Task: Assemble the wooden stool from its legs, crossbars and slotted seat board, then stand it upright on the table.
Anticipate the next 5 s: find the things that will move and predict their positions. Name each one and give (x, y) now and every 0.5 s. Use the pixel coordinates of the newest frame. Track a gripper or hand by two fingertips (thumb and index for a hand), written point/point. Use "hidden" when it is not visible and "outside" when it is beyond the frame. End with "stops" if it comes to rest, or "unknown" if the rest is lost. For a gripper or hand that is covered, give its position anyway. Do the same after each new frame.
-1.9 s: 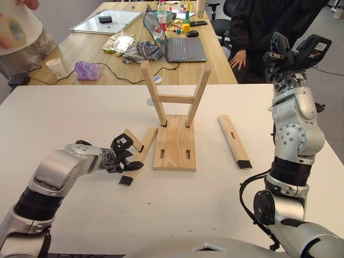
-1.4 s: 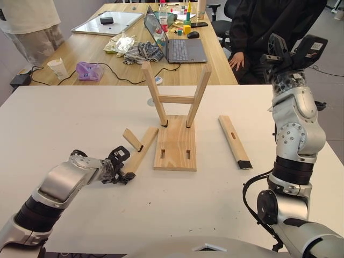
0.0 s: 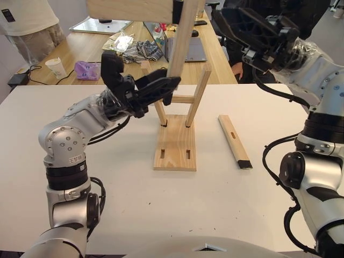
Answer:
wooden seat board with two legs attached: (176, 124) (176, 124) (176, 124) (176, 124) (176, 124) (173, 124) (173, 124) (169, 126) (166, 130) stops
wooden leg with crossbar: (171, 20) (188, 43) (202, 65) (194, 103) (190, 118) (203, 126) (203, 128) (193, 131) (188, 136) (189, 133) (191, 135)
left gripper: (181, 80)/(167, 70) (193, 103)/(182, 91) (195, 121)/(187, 107) (157, 116)/(149, 106) (140, 111)/(135, 104) (142, 108)/(137, 101) (145, 108)/(140, 100) (146, 111)/(139, 105) (146, 113)/(139, 111) (148, 114)/(140, 113) (137, 109)/(130, 108)
right gripper: (215, 13)/(226, 9) (206, 31)/(208, 27) (200, 52)/(196, 46) (187, 101)/(190, 90) (182, 119)/(189, 107) (199, 127)/(203, 118) (201, 133)/(202, 122) (191, 138)/(188, 126) (187, 145)/(182, 132) (186, 140)/(183, 128) (208, 126)/(208, 116)

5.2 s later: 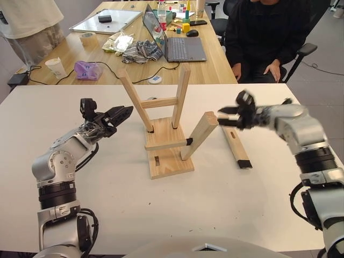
slotted wooden leg: (235, 142) (235, 142) (235, 142) (235, 142) (241, 118) (168, 45) (161, 52) (154, 58) (132, 77) (107, 98) (103, 123)
left gripper: (133, 107)/(125, 106) (130, 108)/(121, 107) (126, 108)/(117, 109) (113, 97)/(101, 100) (105, 78)/(94, 83) (151, 31)/(140, 33) (157, 46)/(145, 46) (164, 61)/(150, 58) (144, 79)/(134, 74) (117, 98)/(111, 92) (111, 122)/(107, 115)
right gripper: (217, 121)/(218, 111) (245, 64)/(251, 60) (273, 8)/(285, 9) (232, 144)/(246, 139) (239, 133)/(253, 131) (179, 89)/(189, 69) (178, 103)/(185, 83) (178, 118)/(182, 97) (185, 110)/(188, 89) (194, 97)/(197, 76) (199, 91)/(201, 71)
seated person's left hand: (240, 75)/(238, 81) (238, 71)/(235, 76) (235, 67)/(233, 71) (233, 64)/(232, 70) (239, 57)/(229, 59) stops
seated person's right hand: (264, 74)/(276, 81) (264, 74)/(273, 81) (263, 75)/(270, 81) (301, 4)/(304, 0) (317, 3)/(321, 0) stops

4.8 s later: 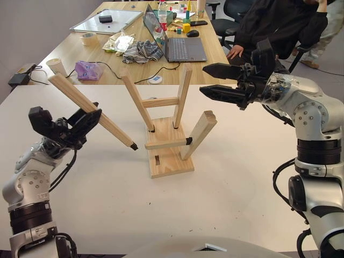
wooden seat board with two legs attached: (165, 128) (165, 128) (165, 128) (166, 127) (170, 126) (174, 125) (178, 122) (180, 121) (181, 121) (184, 118) (187, 114)
wooden leg with crossbar: (192, 137) (192, 137) (192, 137) (194, 136) (199, 134) (203, 132) (207, 128) (207, 127) (208, 127) (212, 125) (216, 124)
slotted wooden leg: (91, 111) (113, 131) (119, 134) (124, 135) (134, 135) (142, 136) (148, 135) (151, 131) (155, 127) (159, 123) (162, 119)
left gripper: (102, 110)/(98, 103) (120, 129)/(116, 122) (125, 132)/(121, 125) (130, 135)/(126, 127) (142, 139)/(138, 128) (152, 142)/(149, 129) (157, 143)/(154, 129) (159, 139)/(157, 126) (163, 135)/(160, 122) (166, 132)/(161, 119) (168, 128)/(162, 115)
right gripper: (199, 89)/(203, 69) (198, 93)/(200, 74) (198, 97)/(199, 78) (199, 100)/(199, 81) (198, 102)/(198, 83) (199, 99)/(200, 80) (206, 81)/(211, 64) (216, 67)/(220, 62) (206, 85)/(209, 82) (191, 80)/(195, 77) (177, 68)/(180, 65)
seated person's right hand: (317, 2)/(318, 0) (316, 2)/(318, 0) (313, 2)/(314, 0) (311, 2)/(312, 0) (311, 2)/(311, 0) (311, 2)/(309, 0) (312, 3)/(307, 1) (314, 3)/(310, 0) (310, 7)/(309, 2) (319, 7)/(316, 2) (332, 6)/(326, 1)

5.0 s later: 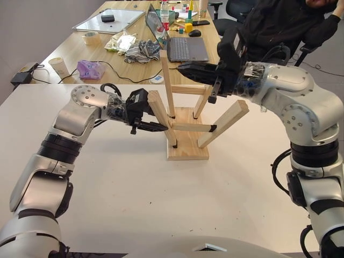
wooden seat board with two legs attached: (187, 114) (187, 115) (186, 115) (186, 115) (188, 115) (189, 115) (191, 116) (195, 113) (198, 111) (195, 111) (193, 112)
wooden leg with crossbar: (216, 124) (214, 124) (212, 124) (210, 124) (212, 123) (215, 123) (217, 123) (221, 120) (223, 118) (220, 116) (216, 120)
slotted wooden leg: (162, 119) (160, 122) (157, 125) (154, 127) (157, 125) (160, 123) (163, 121) (170, 118) (174, 116) (170, 116) (166, 117)
left gripper: (168, 128)/(162, 115) (159, 133)/(153, 120) (150, 137)/(143, 125) (140, 141)/(134, 130) (150, 135)/(145, 123) (160, 128)/(155, 117) (170, 122)/(166, 111) (176, 121)/(172, 110) (180, 120)/(175, 109) (172, 119)/(168, 111) (164, 120)/(162, 113)
right gripper: (177, 68)/(180, 65) (180, 73)/(183, 70) (183, 79)/(187, 76) (187, 84)/(190, 81) (185, 94)/(187, 88) (184, 104)/(184, 95) (182, 113)/(182, 102) (188, 122)/(187, 111) (198, 108)/(199, 98) (213, 32)/(222, 23) (199, 68)/(207, 61)
seated person's right hand: (332, 6)/(326, 1) (320, 17)/(313, 17) (308, 28)/(300, 32) (296, 39)/(286, 48) (295, 50)/(289, 58) (295, 61)/(291, 68) (295, 71)/(293, 78) (290, 78)/(293, 86) (286, 83)/(292, 92) outside (282, 82)/(286, 93)

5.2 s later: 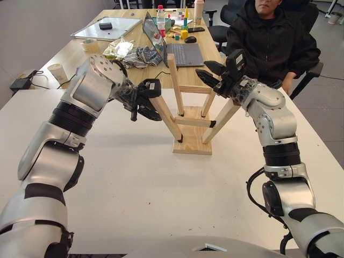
wooden seat board with two legs attached: (193, 113) (195, 110) (195, 110) (196, 111) (198, 111) (201, 111) (204, 112) stops
wooden leg with crossbar: (216, 120) (214, 117) (214, 117) (214, 118) (219, 119) (224, 119) (230, 120) (230, 119) stops
slotted wooden leg: (166, 117) (166, 105) (165, 106) (163, 111) (172, 137) (181, 163) (190, 189) (181, 181) (171, 174) (167, 170) (167, 170)
left gripper: (162, 119)/(161, 113) (138, 86)/(134, 81) outside (166, 55)/(159, 53) (173, 93)/(164, 88) (180, 130)/(170, 124) (187, 168)/(175, 159) (174, 167)/(162, 159) (162, 165)/(149, 158) (156, 170)/(144, 162) (155, 179)/(144, 169)
right gripper: (196, 70)/(204, 62) (191, 69)/(199, 61) (190, 70)/(198, 62) (189, 72)/(197, 64) (222, 55)/(232, 49) (255, 38)/(267, 34) (288, 21)/(303, 19) (279, 41)/(293, 40) (270, 61)/(282, 61) (264, 71)/(276, 71) (261, 74)/(273, 74)
seated person's right hand: (282, 83)/(285, 95) (281, 81)/(284, 92) (281, 82)/(284, 93) (279, 84)/(283, 95) (281, 83)/(285, 93) (283, 82)/(287, 92) (285, 81)/(290, 91) (286, 79)/(290, 89) (287, 78)/(291, 86) (286, 78)/(289, 86) (283, 79)/(286, 86)

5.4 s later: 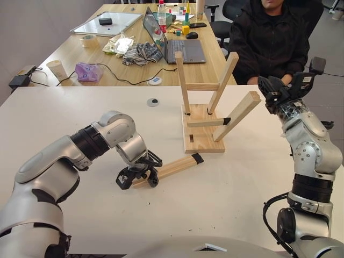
wooden leg with crossbar: (231, 117) (226, 114) (228, 114) (228, 114) (228, 114) (228, 114) (228, 114) (226, 115) (222, 116) (219, 119) (218, 121)
slotted wooden leg: (167, 170) (167, 192) (185, 102) (145, 46) (148, 86) (156, 103) (157, 111) (159, 112) (161, 111) (160, 113) (159, 117)
left gripper: (154, 187)/(145, 175) (155, 212)/(144, 200) (181, 100)/(175, 125) (135, 22)/(125, 28) (140, 74)/(131, 66) (149, 98)/(141, 89) (151, 109)/(143, 100) (153, 109)/(144, 101) (155, 107)/(146, 98) (154, 108)/(146, 99) (152, 113)/(144, 103)
right gripper: (259, 76)/(270, 76) (260, 75)/(271, 75) (255, 77)/(265, 77) (242, 49)/(254, 46) (225, 37)/(236, 31) (214, 41)/(222, 33) (218, 48)/(223, 40) (223, 74)/(227, 65) (227, 104)/(231, 93) (226, 122)/(228, 110) (221, 121)/(220, 111)
seated person's left hand: (258, 83)/(253, 87) (259, 82)/(253, 85) (260, 79)/(255, 83) (261, 79)/(255, 82) (260, 80)/(255, 84) (260, 81)/(255, 84) (260, 81)/(255, 84) (254, 74)/(252, 78) (247, 65)/(250, 71) (243, 60)/(248, 67) (243, 61)/(248, 67)
seated person's right hand: (281, 80)/(283, 86) (282, 78)/(284, 84) (277, 79)/(281, 84) outside outside outside (274, 82)/(279, 84) (269, 75)/(274, 78) (263, 66)/(267, 69) (260, 61)/(263, 64) (260, 61)/(263, 64)

